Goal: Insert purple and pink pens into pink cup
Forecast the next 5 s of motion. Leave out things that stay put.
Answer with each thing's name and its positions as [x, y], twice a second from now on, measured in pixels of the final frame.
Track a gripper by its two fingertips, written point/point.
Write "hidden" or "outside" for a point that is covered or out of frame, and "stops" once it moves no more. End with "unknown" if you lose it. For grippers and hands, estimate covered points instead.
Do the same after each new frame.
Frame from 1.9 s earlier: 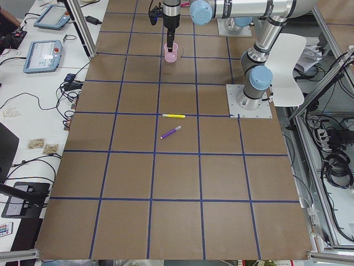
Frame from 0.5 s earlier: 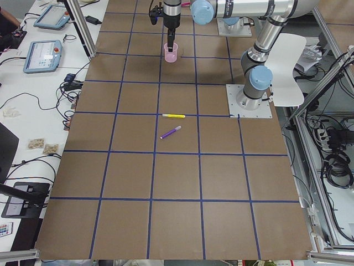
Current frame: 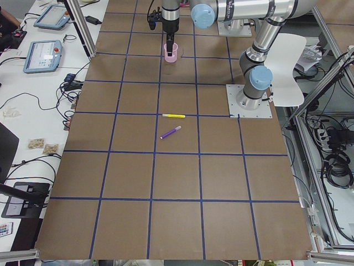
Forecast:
pink pen: [186, 4] [186, 4] [186, 4] [186, 4] [186, 4] [186, 4] [186, 4] hidden hidden hidden [167, 29]
robot's left gripper: [170, 56]/[171, 45] [168, 70]/[169, 58] [171, 88]/[169, 74] [169, 105]/[165, 91] [167, 123]/[162, 110] [165, 136]/[158, 123] [165, 141]/[158, 128] [165, 142]/[159, 131] [165, 142]/[161, 133] [165, 141]/[162, 135] [163, 139]/[162, 136]
robot's right gripper: outside [180, 7]/[178, 3] [184, 6]/[183, 3] [184, 6]/[184, 4] [185, 6]/[184, 5] [185, 7]/[184, 5] [185, 7]/[185, 6] [181, 2]/[181, 1] outside [158, 8]/[157, 7] [165, 26]/[164, 25]

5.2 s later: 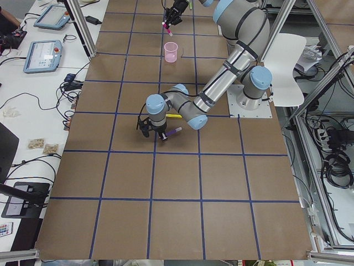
purple pen: [171, 133] [161, 122] [152, 110] [150, 85] [149, 60] [156, 43] [162, 37] [165, 40] [168, 43] [170, 46] [171, 48]
pink pen: [167, 29] [167, 34] [167, 39] [168, 45] [170, 50] stops
robot's left gripper: [163, 139]/[161, 136] [157, 135]/[155, 132] [140, 114]/[139, 111] [135, 89]/[134, 86] [138, 64]/[137, 62] [147, 46]/[145, 44] [158, 41]/[155, 39] [163, 45]/[160, 43] [164, 48]/[161, 46] [166, 47]/[164, 46] [168, 47]/[165, 45]
robot's right gripper: [167, 30]/[165, 28] [165, 33]/[163, 32] [166, 39]/[164, 38] [169, 44]/[166, 41] [162, 31]/[157, 25] [161, 5]/outside outside stops

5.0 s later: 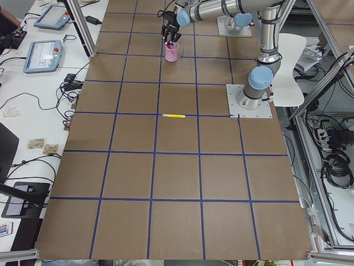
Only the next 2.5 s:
robot's left gripper: [168, 47]/[165, 45] [167, 47]/[164, 45] [168, 49]/[164, 46] [171, 46]/[161, 40] [164, 46]/[158, 39] [157, 48]/[156, 39]

